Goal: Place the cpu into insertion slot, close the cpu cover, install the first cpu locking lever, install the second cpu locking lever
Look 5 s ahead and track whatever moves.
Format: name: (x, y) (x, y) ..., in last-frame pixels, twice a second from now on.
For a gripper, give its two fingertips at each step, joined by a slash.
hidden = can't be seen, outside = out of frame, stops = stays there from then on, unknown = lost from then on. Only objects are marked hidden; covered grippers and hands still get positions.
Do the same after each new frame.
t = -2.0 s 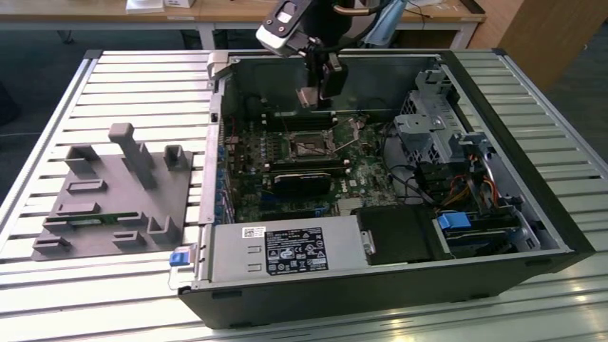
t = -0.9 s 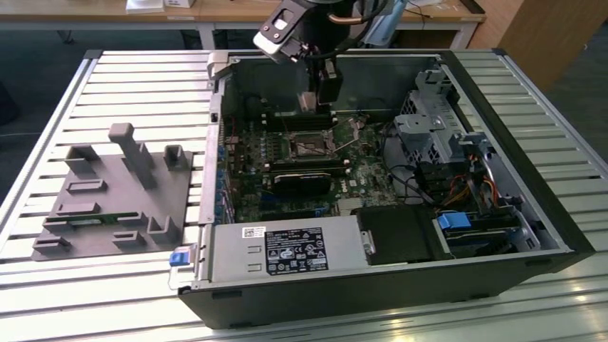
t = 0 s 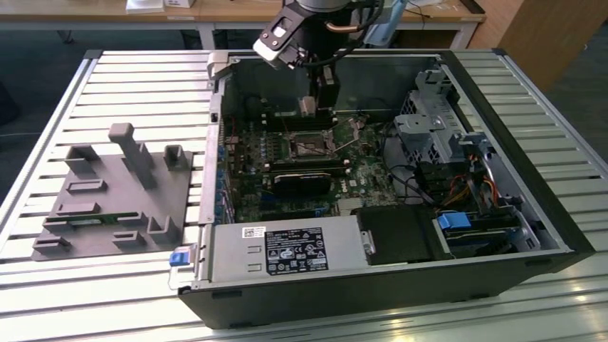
silver cpu chip: (312, 105) (311, 110) (311, 113) (311, 115) (310, 117) (310, 119) (310, 121) (310, 123) (310, 124) stops
gripper: (325, 138)/(319, 118) (325, 141)/(319, 122) (325, 144)/(319, 125) (324, 145)/(319, 126) (324, 146)/(319, 127) (324, 146)/(319, 127) (324, 149)/(318, 130) (324, 152)/(318, 133) (323, 155)/(318, 136) stops

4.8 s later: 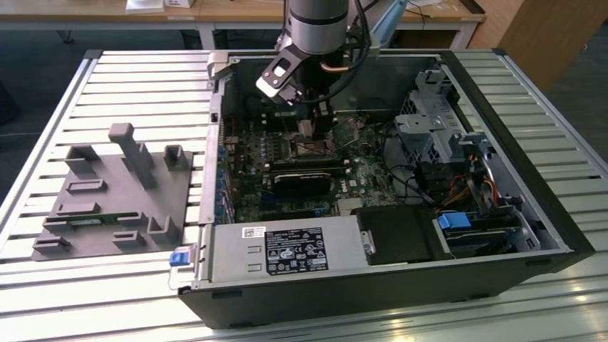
silver cpu chip: (310, 127) (310, 128) (310, 131) (310, 134) (310, 136) (309, 138) stops
gripper: (323, 157)/(318, 138) (323, 158)/(318, 140) (323, 160)/(318, 142) (323, 162)/(317, 144) (322, 164)/(317, 146) (322, 165)/(317, 147) (321, 167)/(316, 149) stops

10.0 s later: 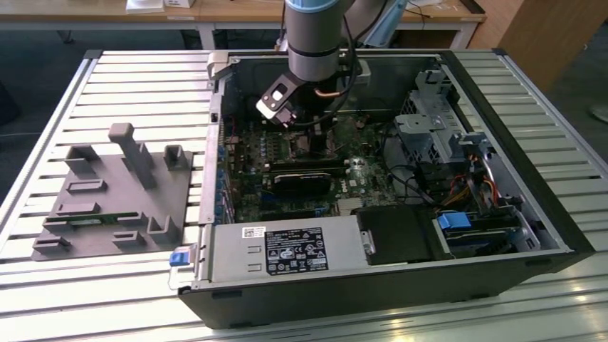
gripper: (320, 171)/(316, 151) (321, 169)/(316, 149) (320, 165)/(316, 150) (319, 162)/(317, 154) (318, 158)/(318, 157) (318, 157)/(318, 157) (318, 157)/(318, 157) (318, 157)/(318, 156) stops

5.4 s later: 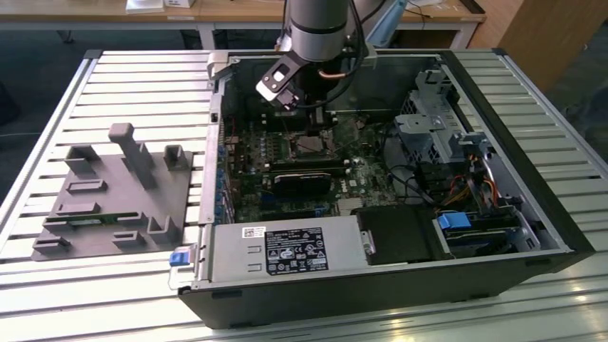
gripper: (318, 152)/(318, 151) (318, 153)/(318, 153) (319, 155)/(319, 154) (319, 151)/(319, 151) (320, 150)/(320, 150) (325, 149)/(325, 149) (326, 145)/(326, 145) (330, 144)/(330, 144) (337, 143)/(337, 143) (341, 143)/(341, 143) (344, 142)/(344, 142)

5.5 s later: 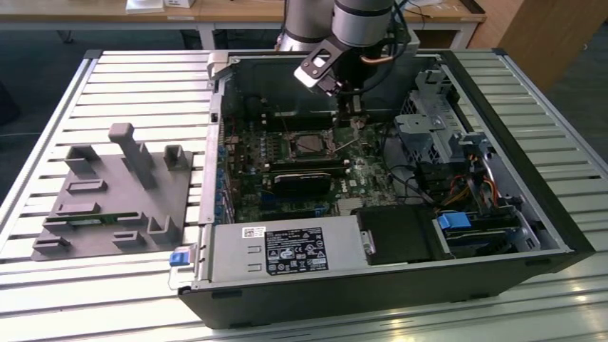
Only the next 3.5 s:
gripper: (348, 142)/(348, 142) (351, 141)/(351, 141) (353, 141)/(353, 140) (355, 140)/(355, 139) (360, 139)/(360, 139) (364, 137)/(364, 137) stops

